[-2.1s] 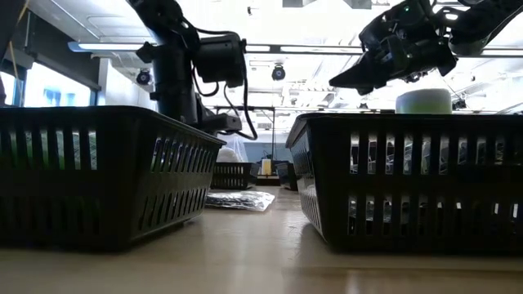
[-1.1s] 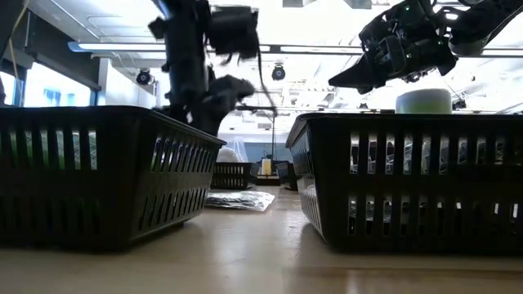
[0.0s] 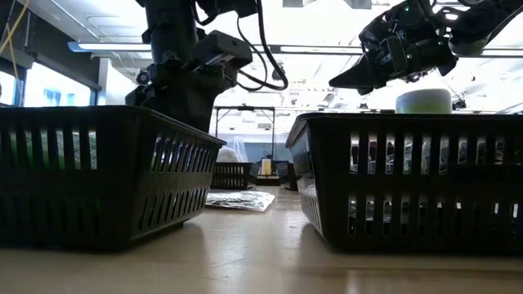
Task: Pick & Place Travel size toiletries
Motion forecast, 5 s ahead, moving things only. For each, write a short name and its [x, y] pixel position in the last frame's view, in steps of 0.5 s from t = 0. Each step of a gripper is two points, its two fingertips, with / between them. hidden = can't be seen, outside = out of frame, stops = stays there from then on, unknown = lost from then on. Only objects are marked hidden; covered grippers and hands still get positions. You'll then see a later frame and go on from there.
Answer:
robot's left gripper: [186, 149]/[202, 144] [182, 148]/[198, 142] [181, 149]/[196, 142] [171, 159]/[194, 153] [173, 171]/[196, 165] [161, 179]/[182, 175] [170, 178]/[191, 173] [169, 192]/[190, 189] [166, 193]/[187, 190] [169, 192]/[182, 191] [185, 181]/[192, 180]

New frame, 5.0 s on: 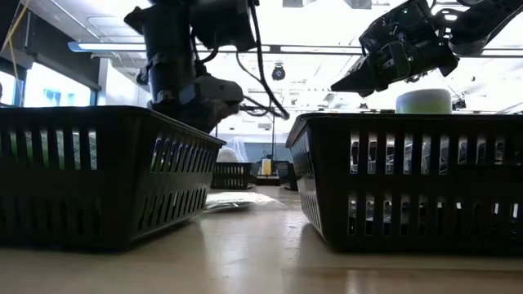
green bottle: hidden hidden [173, 106] [138, 72] [130, 88] [122, 104] [116, 117] stops
robot's left gripper: [185, 181]/[192, 180] [209, 142]/[215, 141] [220, 115]/[225, 109] [221, 79]/[224, 64] [168, 76]/[165, 59] [172, 80]/[169, 57] [203, 94]/[200, 78] [231, 106]/[228, 99] [203, 131]/[199, 126] [201, 131]/[198, 125] [220, 161]/[218, 156]

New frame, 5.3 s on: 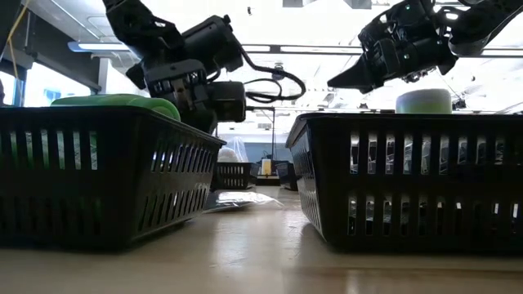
black eye mask in clear wrapper: [234, 202] [230, 198] [231, 194] [231, 194] [231, 194] [231, 194] [231, 194] [232, 194] [232, 194] [230, 192] [230, 188]
robot's left gripper: [214, 183]/[213, 179] [210, 196]/[210, 194] [234, 165]/[234, 164] [211, 168]/[211, 167] [205, 172]/[212, 166] [199, 176]/[211, 167] [198, 178]/[215, 165] [204, 195]/[223, 182] [203, 196]/[218, 187] [203, 196]/[207, 194] [206, 186]/[206, 186]

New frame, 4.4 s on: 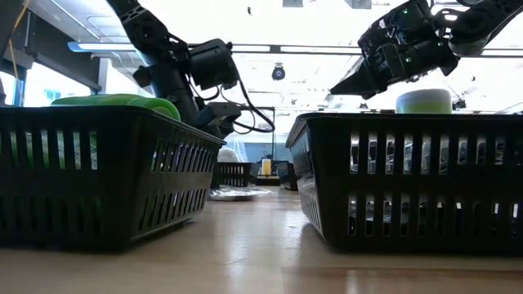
black eye mask in clear wrapper: [230, 193] [230, 189] [239, 175] [255, 155] [282, 117] [297, 85] [301, 66] [304, 56] [304, 58] [304, 61] [310, 54]
robot's left gripper: [202, 196]/[208, 193] [207, 191]/[207, 191] [217, 155]/[217, 155] [226, 138]/[226, 138] [262, 103]/[262, 103] [278, 74]/[278, 74] [284, 48]/[284, 48] [285, 45]/[285, 45] [288, 44]/[289, 44] [288, 47]/[288, 47] [291, 41]/[291, 41]
robot's right gripper: [330, 92]/[330, 92] [330, 92]/[330, 92] [330, 92]/[330, 92] [329, 89]/[329, 89] [328, 85]/[328, 85] [327, 77]/[327, 77] [326, 68]/[327, 68] [327, 62]/[326, 67] [314, 58]/[311, 65] [313, 64]/[314, 68] [315, 56]/[313, 63]

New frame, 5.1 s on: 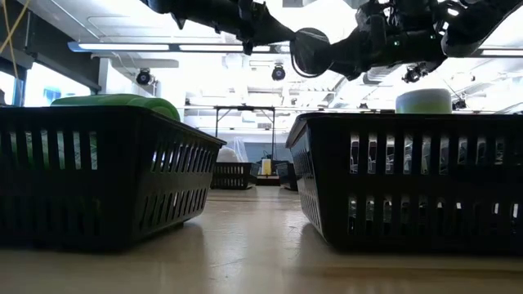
black eye mask in clear wrapper: [311, 52] [311, 55] [311, 57] [313, 60] [322, 52] [347, 40] [364, 54] [369, 87] [388, 126] [413, 145] [413, 145]
robot's left gripper: [292, 40]/[292, 39] [291, 43]/[291, 43] [285, 50]/[289, 44] [249, 40]/[252, 32] [253, 35]/[253, 35] [219, 20]/[219, 20] [203, 25]/[203, 25] [203, 25]/[203, 25] [203, 26]/[203, 26] [203, 26]/[203, 26] [202, 34]/[202, 34]
robot's right gripper: [314, 55]/[312, 61] [313, 55]/[312, 55] [312, 56]/[312, 57] [316, 61]/[316, 61] [320, 49]/[320, 50] [342, 31]/[342, 32] [397, 46]/[393, 50] [426, 68]/[417, 75] [436, 35]/[396, 71] outside [313, 31]/[313, 31]

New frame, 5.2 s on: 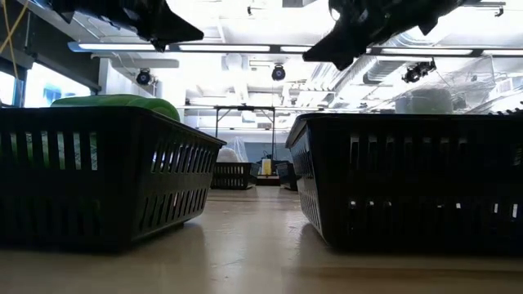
robot's left gripper: [204, 35]/[204, 35] [201, 46]/[201, 46] [196, 53]/[196, 53] [185, 63]/[185, 63] [191, 64]/[191, 64] [155, 55]/[155, 55] [130, 40]/[130, 40] [124, 42]/[124, 42] [131, 66]/[131, 66] [133, 84]/[133, 84] [133, 90]/[133, 90]
robot's right gripper: [304, 56]/[304, 56] [305, 68]/[305, 68] [305, 69]/[305, 69] [311, 75]/[311, 75] [313, 73]/[313, 73] stops

